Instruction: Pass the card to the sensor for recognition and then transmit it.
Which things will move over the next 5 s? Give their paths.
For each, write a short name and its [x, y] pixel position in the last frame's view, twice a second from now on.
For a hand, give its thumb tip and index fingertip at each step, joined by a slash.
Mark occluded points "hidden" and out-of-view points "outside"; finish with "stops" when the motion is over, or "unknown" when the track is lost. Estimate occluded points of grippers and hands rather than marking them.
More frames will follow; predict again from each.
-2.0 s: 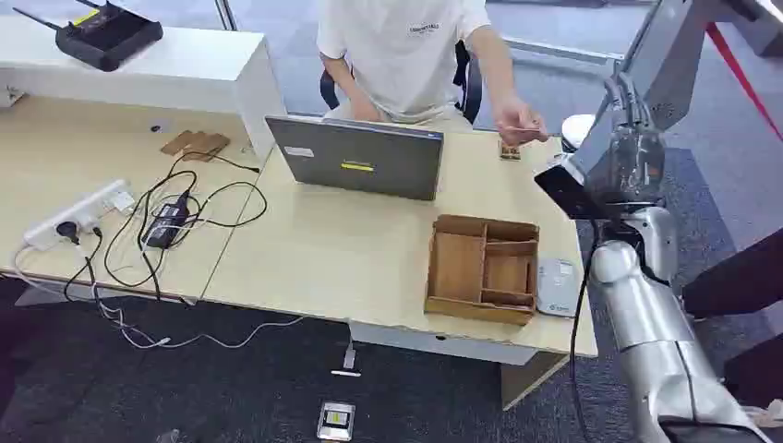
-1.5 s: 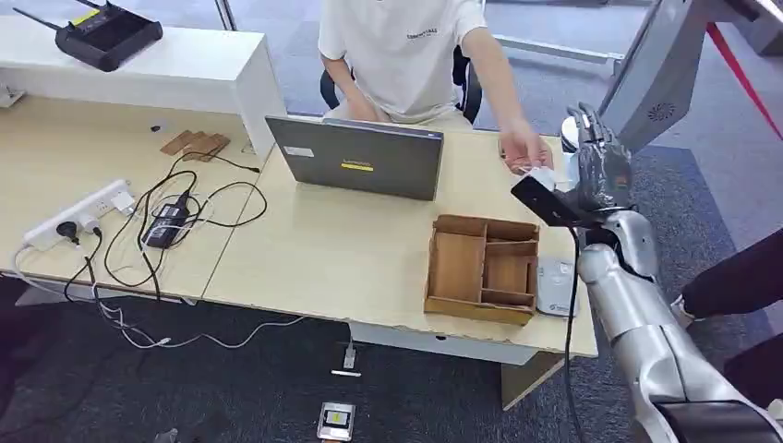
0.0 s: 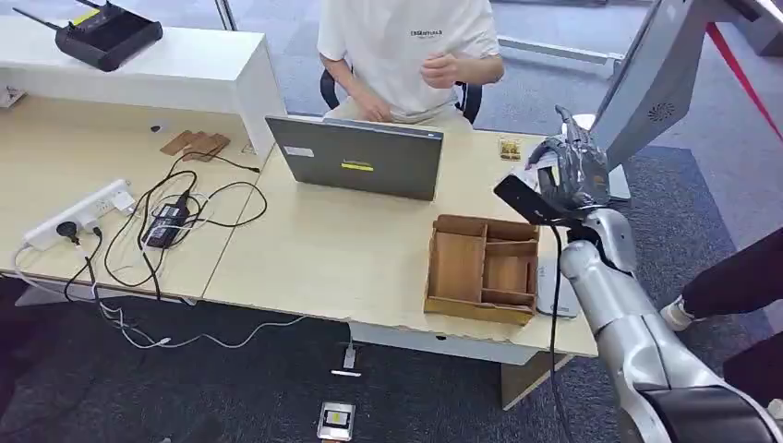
white card: [535, 175] [535, 175] [535, 175] [539, 170] [582, 175] [651, 186] [641, 205] [626, 237] [609, 257] [582, 275] [569, 281]
right robot hand: [533, 179]/[527, 166] [533, 179]/[527, 166] [533, 179]/[527, 166] [540, 173]/[533, 161] [581, 179]/[574, 167] [645, 192]/[637, 180] [632, 214]/[625, 204] [618, 244]/[610, 234] [604, 264]/[597, 253] [580, 283]/[574, 272] [568, 288]/[562, 278]
human hand on the left: [390, 110]/[387, 121] [394, 103]/[390, 116] [401, 95]/[396, 110] [400, 106]/[392, 118] [397, 112]/[389, 122] stops
human hand on the right: [423, 65]/[422, 75] [390, 103]/[384, 116] [391, 102]/[384, 114] [393, 108]/[390, 119] [394, 112]/[393, 122] stops

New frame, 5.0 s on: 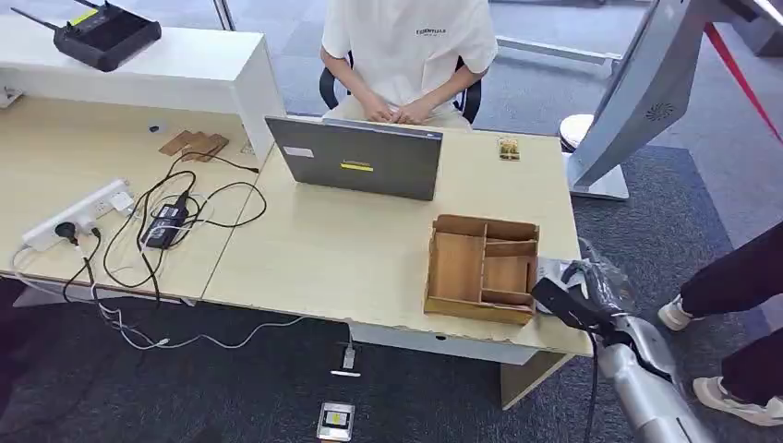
white card: [569, 281] [566, 283] [565, 281] [570, 234] [575, 186] [539, 153] [506, 126] [453, 87] [393, 112] stops
right robot hand: [568, 288]/[562, 278] [565, 290]/[559, 280] [563, 289]/[557, 280] [565, 242]/[558, 233] [567, 195]/[560, 186] [534, 163]/[527, 152] [512, 150]/[509, 128] [500, 163]/[517, 98] [502, 168]/[532, 93] [495, 202]/[531, 129] [479, 246]/[502, 164]
left robot hand: outside outside outside outside outside outside [235, 403]/[192, 410] [236, 406]/[192, 414] [232, 413]/[189, 420] [228, 418]/[182, 427] outside
human hand on the right: [395, 114]/[394, 122] [395, 114]/[394, 122] [395, 114]/[394, 122] [435, 107]/[438, 121] [474, 100]/[483, 119] [497, 136]/[515, 149] [477, 120]/[495, 131] [445, 81]/[443, 94] [389, 109]/[387, 119] [400, 111]/[401, 122] [401, 111]/[402, 122]

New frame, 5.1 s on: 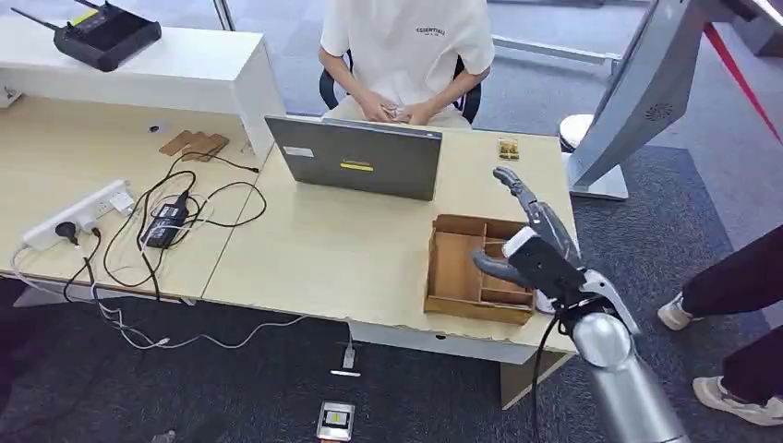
right robot hand: [475, 256]/[494, 171] [459, 268]/[469, 186] [450, 302]/[453, 217] [452, 309]/[450, 230] [456, 314]/[450, 240] [463, 314]/[458, 244] [469, 319]/[464, 251] [478, 326]/[472, 258] [489, 330]/[485, 263] [503, 329]/[504, 264] [501, 332]/[501, 267]

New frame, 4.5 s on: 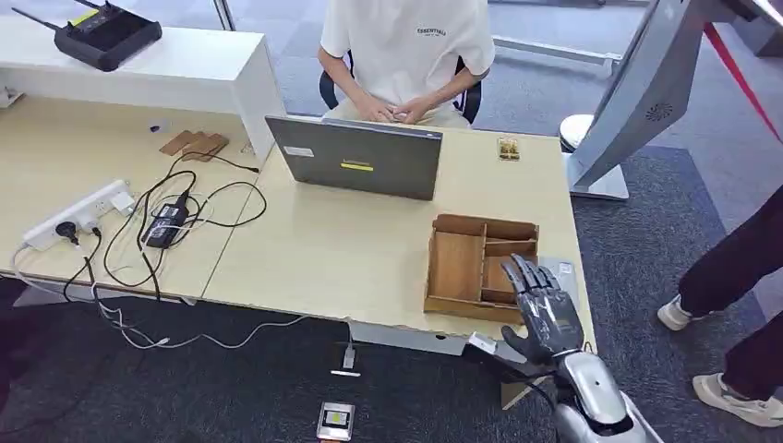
right robot hand: [503, 329]/[504, 264] [501, 332]/[501, 267] [498, 334]/[497, 269] [495, 336]/[492, 270] [487, 333]/[483, 267] [496, 326]/[495, 262] [504, 321]/[506, 257] [503, 322]/[505, 258] [493, 323]/[490, 260] stops

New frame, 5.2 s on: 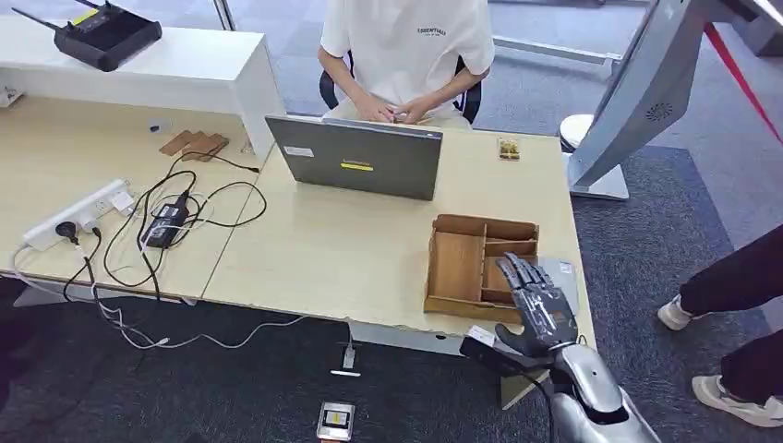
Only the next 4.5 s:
wooden desk organizer: [482, 268] [482, 268] [483, 273] [484, 282] [485, 286] stops
reddish card: hidden hidden hidden [507, 301] [518, 281] [532, 228] [513, 154] [505, 149] [460, 115] hidden
right robot hand: [497, 327]/[498, 261] [501, 322]/[499, 272] [506, 316]/[500, 289] [509, 309]/[502, 302] [520, 287]/[514, 275] [536, 230]/[530, 213] [518, 153]/[510, 141] [509, 153]/[501, 143] [503, 158]/[510, 114] [524, 138]/[549, 61]
left robot hand: outside outside outside outside outside outside [230, 409]/[185, 416] [244, 397]/[199, 401] [246, 398]/[202, 400] [239, 404]/[195, 409]
human hand on the left: [396, 109]/[391, 121] [396, 109]/[391, 121] [397, 109]/[391, 121] [397, 108]/[390, 121] [396, 105]/[388, 120] [397, 103]/[387, 119] [398, 106]/[385, 119] [396, 106]/[384, 119] [398, 101]/[386, 117] [401, 94]/[393, 111]
human hand on the right: [395, 111]/[401, 121] [395, 111]/[401, 121] [395, 111]/[401, 121] [399, 110]/[404, 122] [437, 120]/[436, 134] [497, 143]/[497, 158] [484, 149]/[509, 159] [492, 152]/[507, 155] [459, 109]/[454, 122] [414, 86]/[406, 104]

